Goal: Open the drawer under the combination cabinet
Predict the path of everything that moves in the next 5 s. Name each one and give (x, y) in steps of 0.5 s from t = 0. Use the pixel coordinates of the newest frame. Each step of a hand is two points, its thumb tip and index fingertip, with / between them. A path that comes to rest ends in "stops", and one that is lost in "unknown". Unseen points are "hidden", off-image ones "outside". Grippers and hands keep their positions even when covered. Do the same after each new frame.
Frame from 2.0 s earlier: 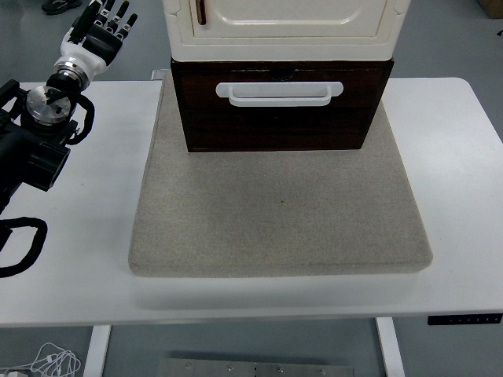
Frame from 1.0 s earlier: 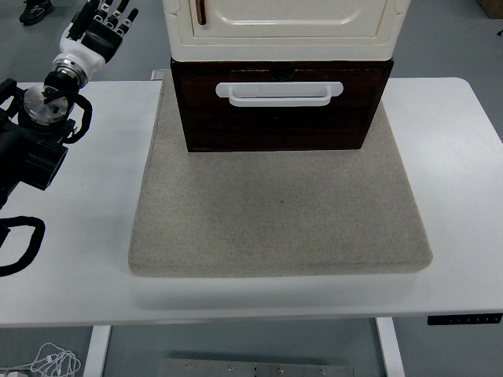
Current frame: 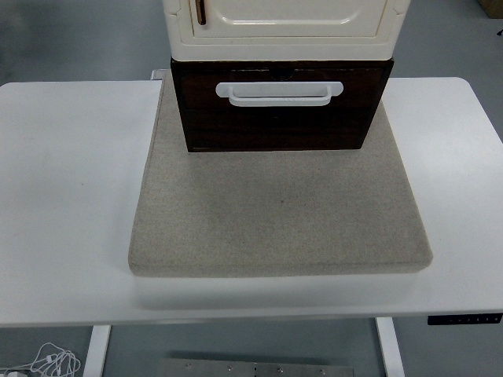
black and white robot hand: outside outside outside (293, 34)/(331, 10) (248, 118)/(296, 56) (241, 131)/(284, 75) (262, 135)/(298, 79) (270, 141)/(301, 85) (267, 144)/(295, 89) (266, 148)/(295, 94) (267, 152)/(298, 100)

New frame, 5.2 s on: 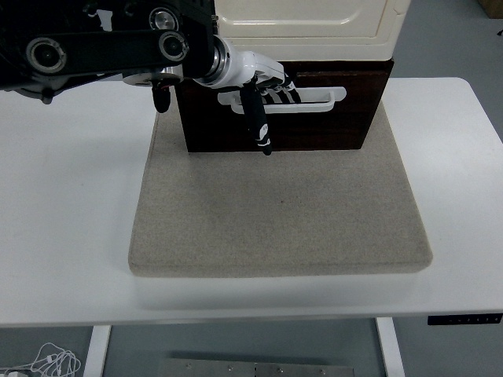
dark wooden drawer with white handle: (282, 94) (283, 100) (284, 105) (285, 107) (285, 109) stops
black and white robot hand: (268, 154)/(299, 102) (266, 163)/(303, 113) (266, 171)/(308, 123) (263, 174)/(309, 128) (261, 180)/(310, 134) (258, 186)/(310, 141) (265, 182)/(325, 136) (284, 171)/(354, 121) outside outside outside

